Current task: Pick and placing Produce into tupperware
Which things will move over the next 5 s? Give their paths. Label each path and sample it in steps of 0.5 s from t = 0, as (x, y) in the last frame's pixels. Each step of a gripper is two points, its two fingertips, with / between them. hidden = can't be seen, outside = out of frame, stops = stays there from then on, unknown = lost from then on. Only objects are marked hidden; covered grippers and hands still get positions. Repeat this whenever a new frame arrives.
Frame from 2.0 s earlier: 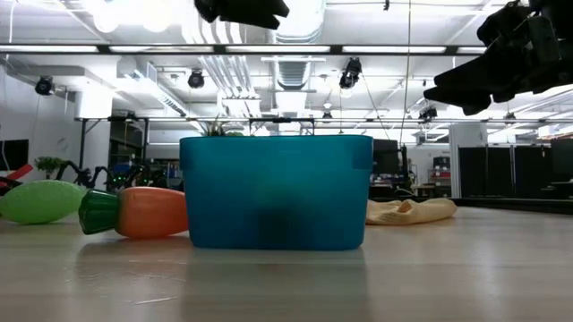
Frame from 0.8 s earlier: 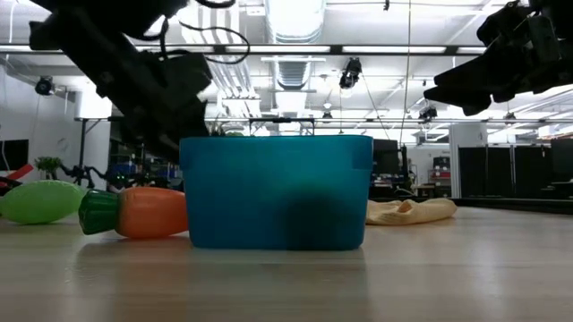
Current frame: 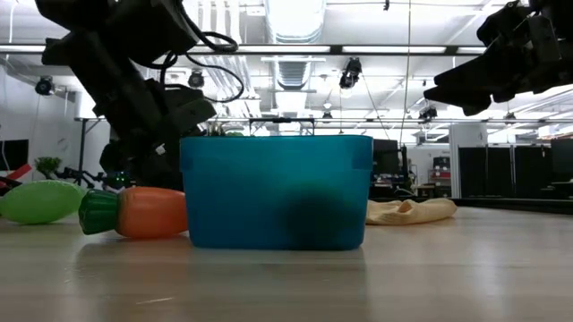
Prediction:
small dark produce with thin stem: hidden hidden hidden hidden hidden hidden (222, 115) (257, 89) (289, 71) (299, 95) (290, 134)
robot's left gripper: (185, 201)/(204, 197) (184, 212)/(203, 208) (182, 215)/(203, 210) (182, 217)/(203, 213) (188, 221)/(198, 220) (208, 195)/(209, 195) (227, 121)/(227, 121) (258, 72)/(258, 72) (298, 64)/(298, 64) (300, 94)/(300, 93) (286, 146)/(286, 145)

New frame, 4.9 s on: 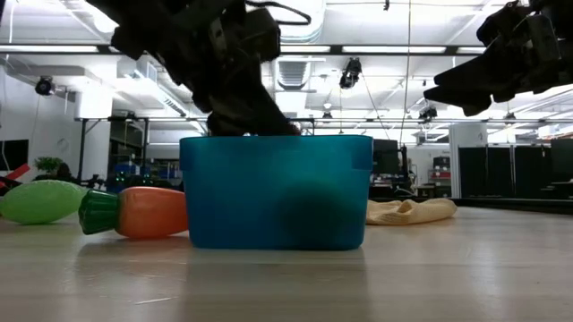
teal plastic tupperware: (277, 191) (264, 191) (252, 191) stops
robot's left gripper: (288, 138)/(288, 138) (254, 176)/(254, 176) (258, 171)/(258, 170) (260, 171)/(261, 166) (288, 133)/(290, 121) outside (203, 30)/(196, 19) (154, 77)/(145, 71) (130, 123)/(128, 118) (69, 165)/(69, 160) (41, 198)/(31, 204)

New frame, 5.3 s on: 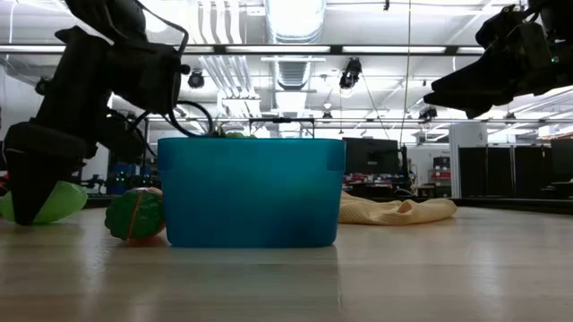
light green toy gourd: (41, 202) (42, 201) (43, 200) (67, 181) (107, 149) (168, 114) (226, 75) (259, 83) (264, 105) (258, 110) (249, 116)
robot's left gripper: (35, 208)/(20, 219) (37, 209)/(20, 220) (34, 209)/(23, 216) (37, 208)/(26, 214) (91, 170)/(86, 167) (183, 128)/(180, 115) (234, 98)/(231, 79) (275, 106)/(272, 88) (270, 133)/(266, 119) (267, 136)/(263, 122) (255, 145)/(249, 128)

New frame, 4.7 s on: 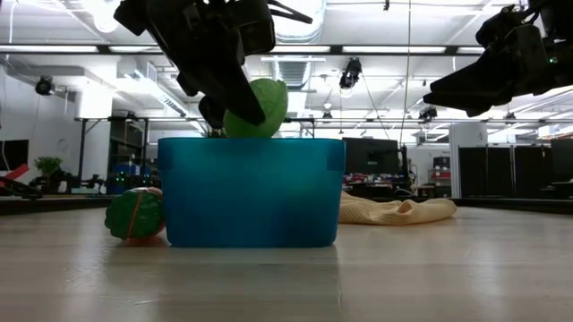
light green toy gourd: (255, 111) (245, 120) (247, 126) (259, 151) (256, 154) hidden hidden hidden hidden hidden hidden
robot's left gripper: (262, 138)/(257, 122) (252, 149)/(246, 132) (254, 155)/(248, 139) (262, 180)/(257, 167) (262, 177)/(257, 159) (275, 136)/(269, 106) (271, 42)/(252, 1) outside (275, 15)/(285, 11) (224, 45)/(218, 31) (102, 118)/(75, 99)

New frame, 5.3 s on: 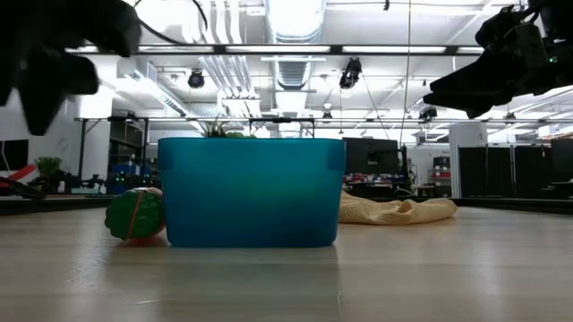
dark pepper with curved stem: hidden hidden hidden hidden hidden hidden hidden (104, 95) (168, 85) (242, 78) (269, 108)
robot's left gripper: (35, 128)/outside outside outside outside outside outside outside (52, 129)/(38, 124) (180, 94)/(173, 87) (255, 80)/(253, 74) (278, 125)/(277, 122)

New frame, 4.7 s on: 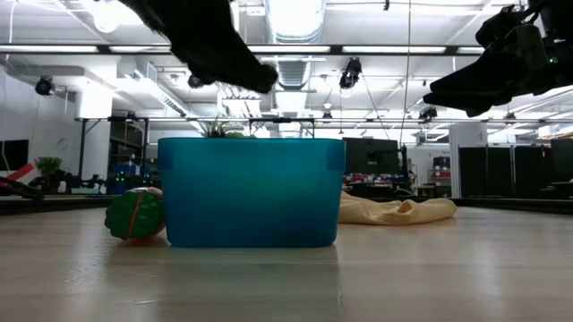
teal plastic tupperware: (252, 191) (252, 191) (252, 191) (252, 191) (252, 191) (252, 191) (252, 191) (252, 191) (254, 191) (266, 191) (274, 191)
dark pepper with curved stem: (262, 77) (274, 129) (277, 147) hidden hidden hidden hidden hidden hidden hidden hidden
robot's left gripper: (265, 89)/(264, 84) (279, 144)/(278, 144) (282, 154)/(281, 154) (283, 155)/(281, 155) (277, 116)/(268, 118) (181, 95)/(142, 100) (159, 139)/(107, 149) (170, 161)/(96, 180) (171, 182)/(89, 203) (183, 208)/(103, 230) (182, 211)/(102, 231)

